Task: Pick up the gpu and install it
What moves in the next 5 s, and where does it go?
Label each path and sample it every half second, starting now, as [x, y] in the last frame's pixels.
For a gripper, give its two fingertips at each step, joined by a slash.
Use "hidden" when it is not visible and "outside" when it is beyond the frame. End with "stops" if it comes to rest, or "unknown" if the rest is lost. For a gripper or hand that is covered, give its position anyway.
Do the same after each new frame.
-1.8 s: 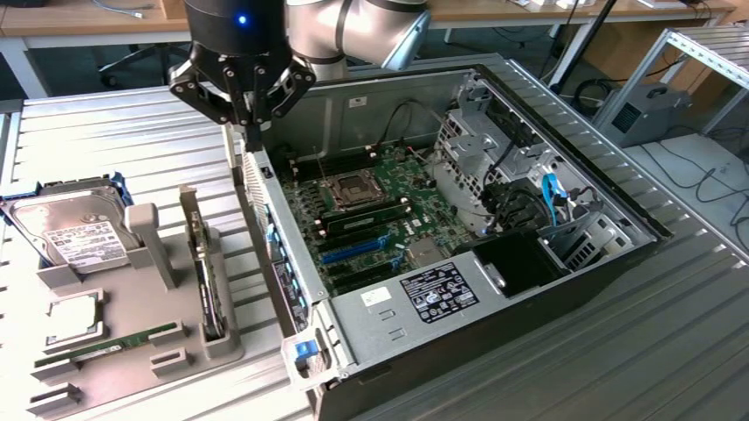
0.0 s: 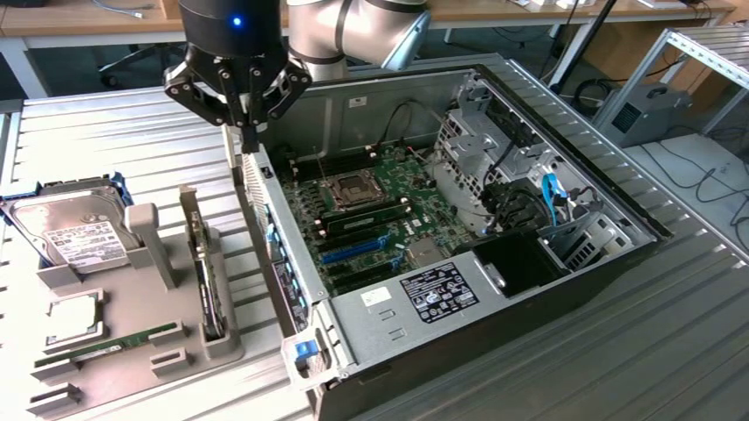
gripper: [252, 147]/[252, 148] [251, 148]/[251, 148] [251, 148]/[250, 148] [249, 149]/[248, 149] [240, 152]/[240, 152] [236, 154]/[235, 154] [229, 156]/[228, 156] [226, 156]/[226, 156] stops

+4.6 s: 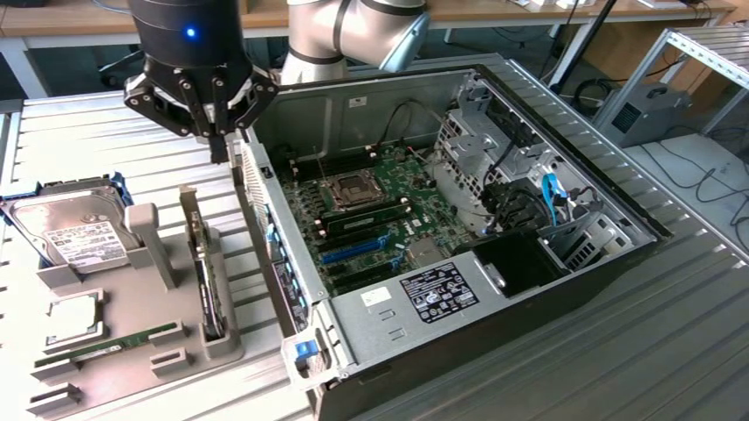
gripper: [222, 157]/[222, 157] [221, 158]/[220, 158] [220, 158]/[219, 158] [220, 158]/[219, 158] [220, 161]/[220, 161] [221, 165]/[220, 165] [222, 167]/[221, 168] [222, 170]/[221, 170] stops

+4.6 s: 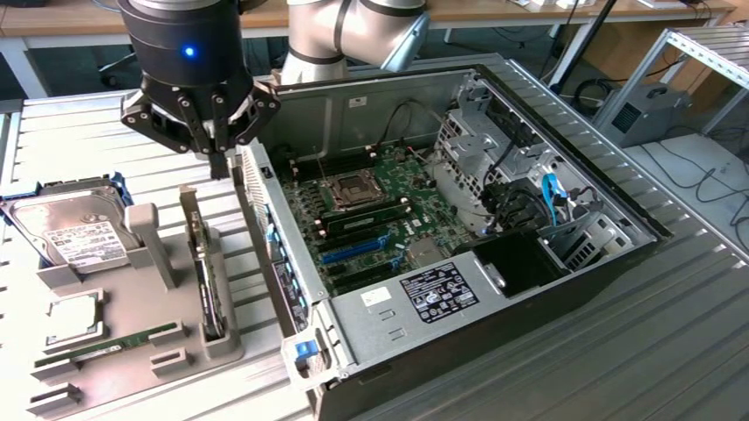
gripper: [223, 173]/[222, 173] [223, 175]/[222, 175] [223, 176]/[222, 176] [223, 177]/[223, 177] [224, 178]/[223, 178] [224, 180]/[223, 180] [224, 181]/[223, 181] [224, 183]/[224, 183] [224, 184]/[224, 184] stops

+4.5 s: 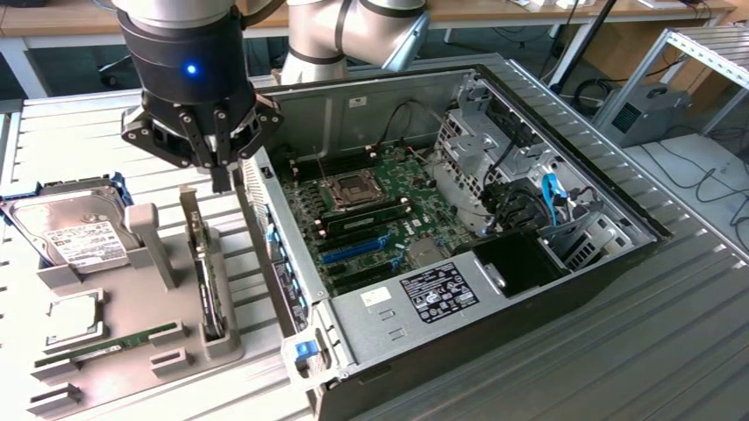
gripper: [225, 186]/[224, 186] [225, 189]/[225, 189] [226, 191]/[225, 191] [226, 192]/[225, 193] [226, 194]/[225, 194] [226, 196]/[226, 196] [227, 197]/[226, 198] [227, 200]/[226, 200] stops

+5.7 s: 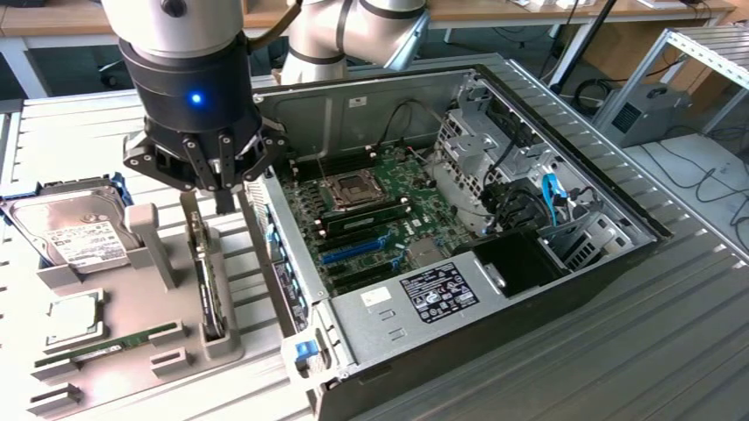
gripper: [229, 207]/[228, 207] [229, 209]/[229, 209] [230, 210]/[229, 211] [230, 213]/[229, 213] [231, 215]/[230, 215] [231, 218]/[231, 218] [232, 221]/[231, 221] [233, 225]/[232, 225] [233, 228]/[233, 228] [234, 233]/[233, 233] [235, 237]/[234, 237]

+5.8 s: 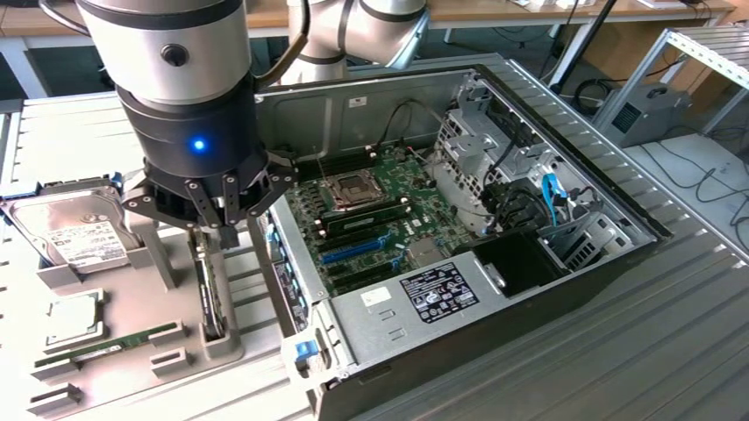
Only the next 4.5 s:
gripper: [233, 241]/[232, 242] [232, 241]/[232, 242] [232, 241]/[232, 242] [234, 241]/[230, 242] [243, 239]/[221, 244] [250, 237]/[214, 245] [250, 237]/[214, 245] [249, 239]/[214, 247] [247, 242]/[211, 250] [242, 245]/[207, 253]

